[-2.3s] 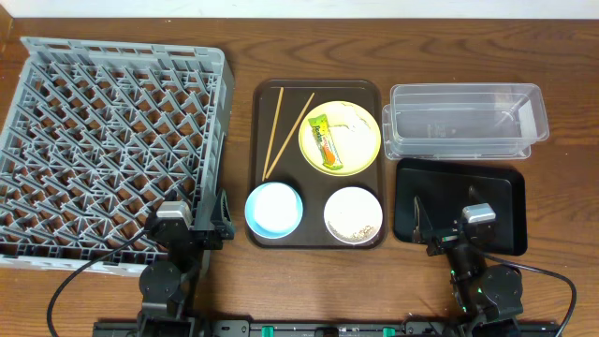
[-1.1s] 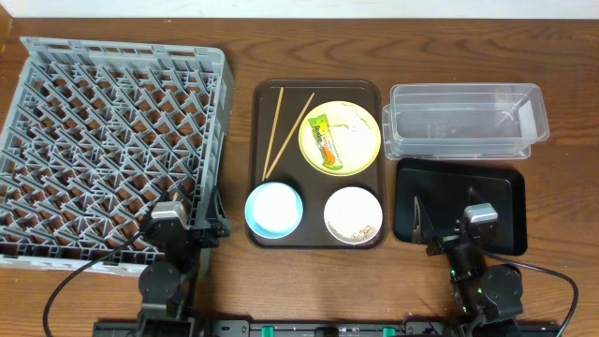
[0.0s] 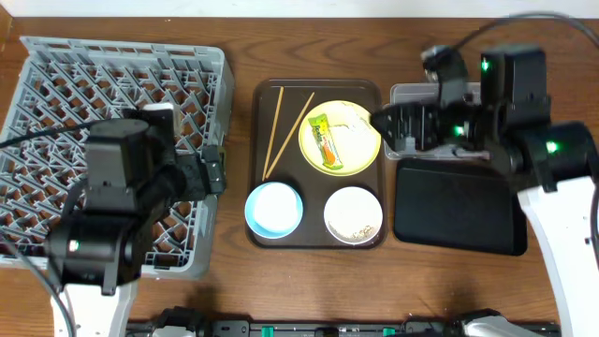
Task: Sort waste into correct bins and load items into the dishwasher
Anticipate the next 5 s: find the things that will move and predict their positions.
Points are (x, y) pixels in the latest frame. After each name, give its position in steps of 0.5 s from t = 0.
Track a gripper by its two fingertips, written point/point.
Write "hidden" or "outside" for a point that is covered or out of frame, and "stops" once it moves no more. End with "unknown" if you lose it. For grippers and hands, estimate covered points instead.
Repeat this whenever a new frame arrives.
crumpled white napkin: (354, 134) (354, 134) (354, 134) (369, 134) (405, 133) (420, 131) hidden hidden (419, 130) hidden (419, 130)
green and orange snack wrapper: (325, 141) (325, 141) (325, 141) (325, 141) (325, 141) (325, 141) (344, 120) (391, 112) (447, 123) hidden (447, 123)
left gripper: (223, 154)/(223, 168) (246, 151)/(243, 162) stops
right gripper: (371, 118)/(376, 126) (337, 123)/(355, 136) (340, 133)/(357, 135) (356, 134)/(367, 132) (391, 123)/(399, 123) (353, 137)/(367, 134) (340, 126)/(352, 122) (384, 110)/(390, 114) (435, 108)/(437, 123) (364, 161)/(371, 174) (302, 184)/(314, 199)

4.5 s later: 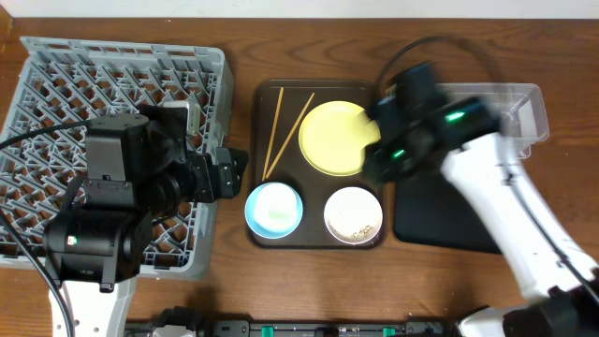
white cup: (275, 207) (275, 207) (275, 207) (293, 176) (297, 134) (271, 169) (262, 157) (261, 153) (260, 150) (260, 150) (253, 149)
left gripper: (248, 154)/(244, 165) (248, 154)/(244, 165) (242, 160)/(239, 171) (214, 145)/(212, 152) (244, 146)/(242, 151) (258, 154)/(254, 159) (269, 168)/(263, 163) (269, 167)/(263, 161) (269, 165)/(263, 160) (269, 163)/(263, 158) (262, 158)/(257, 154)
right gripper: (364, 161)/(371, 174) (302, 184)/(314, 199) (288, 194)/(300, 202) (309, 164)/(316, 172) (316, 119)/(321, 124) (288, 143)/(293, 147) (276, 136)/(282, 140) (283, 133)/(287, 138) (288, 132)/(291, 138) (288, 132)/(291, 138) (298, 127)/(303, 127)

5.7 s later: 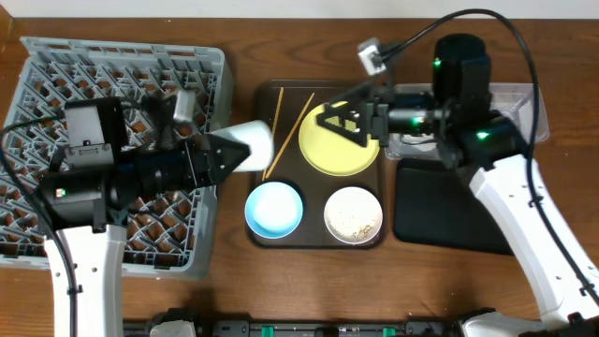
white cup: (241, 147) (173, 181) (171, 191) (167, 226) (168, 244) stops
white bowl: (353, 215) (353, 215) (353, 215) (353, 215) (353, 215) (353, 215) (353, 215) (353, 215) (355, 210) (358, 204) (373, 190)
rice and food scraps: (354, 220) (354, 220) (354, 220) (354, 220) (354, 220) (354, 220) (354, 220) (354, 220) (356, 215) (358, 210) (375, 193)
left gripper: (250, 151)/(247, 148) (187, 172)/(175, 190) (187, 180)/(161, 194) (183, 212)/(153, 227) (186, 227)/(147, 242) (189, 184)/(169, 200) (194, 158)/(189, 175) stops
right gripper: (316, 119)/(325, 106) (321, 162)/(330, 175) (324, 161)/(333, 176) (324, 161)/(333, 176) (324, 161)/(333, 176) (317, 164)/(327, 178) (312, 171)/(323, 181) (317, 198)/(334, 201) (321, 205)/(335, 205) (325, 212)/(336, 210) (351, 185)/(359, 190)

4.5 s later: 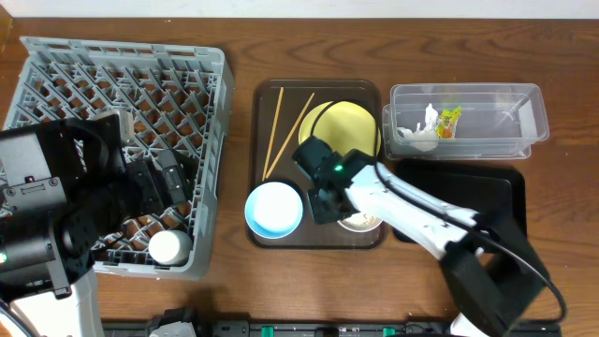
white bowl: (358, 204) (373, 190) (408, 187) (419, 185) (423, 182) (424, 183) (423, 185) (422, 191) (373, 194) (344, 196) (338, 197)
rice and food scraps: (358, 210) (375, 193) (421, 198) (431, 202) (431, 206) (431, 209) (431, 209) (431, 208) (429, 203) stops
right gripper: (325, 212)/(336, 210) (351, 185)/(359, 190) (399, 176)/(404, 182) (415, 175)/(420, 180) (422, 175)/(426, 180) (427, 177)/(431, 182) (425, 183)/(430, 187) (420, 189)/(425, 193) (355, 206)/(363, 210) (321, 216)/(332, 216) (347, 205)/(370, 204)

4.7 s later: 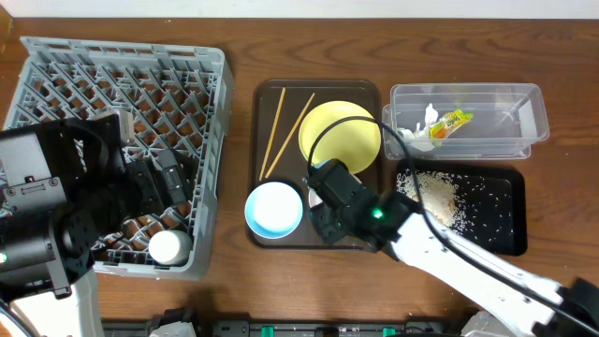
left gripper: (197, 161)/(192, 178) (197, 161)/(192, 178) (197, 161)/(192, 178) (197, 161)/(192, 178) (197, 161)/(192, 178) (197, 161)/(192, 178) (197, 161)/(192, 178) (224, 146)/(219, 160) (251, 136)/(244, 144) (268, 136)/(255, 138) (283, 136)/(267, 132)
right gripper: (315, 217)/(328, 215) (368, 196)/(398, 197) (420, 175)/(468, 178) (450, 182)/(507, 184) (453, 187)/(510, 189) (448, 186)/(503, 190) stops

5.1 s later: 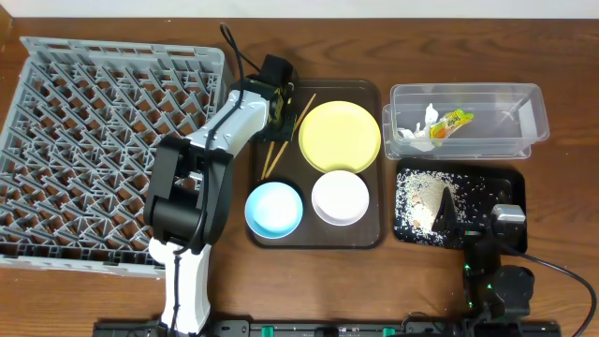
wooden chopstick: (275, 133) (247, 144) (220, 154) (199, 162) (198, 163) (197, 163) hidden (197, 163) (197, 163) (197, 163) hidden
wooden chopstick: (290, 136) (290, 136) (291, 136) (291, 136) (291, 136) (291, 136) (267, 133) (219, 133) (199, 149) hidden hidden
left gripper: (279, 134)/(271, 132) (252, 135)/(245, 133) (226, 135)/(219, 134) (221, 139)/(212, 137) (276, 149)/(260, 144) (291, 151)/(280, 147) (267, 147)/(260, 144) (221, 144)/(215, 142) (210, 152)/(195, 149) (265, 140)/(247, 138) (285, 161)/(260, 158)

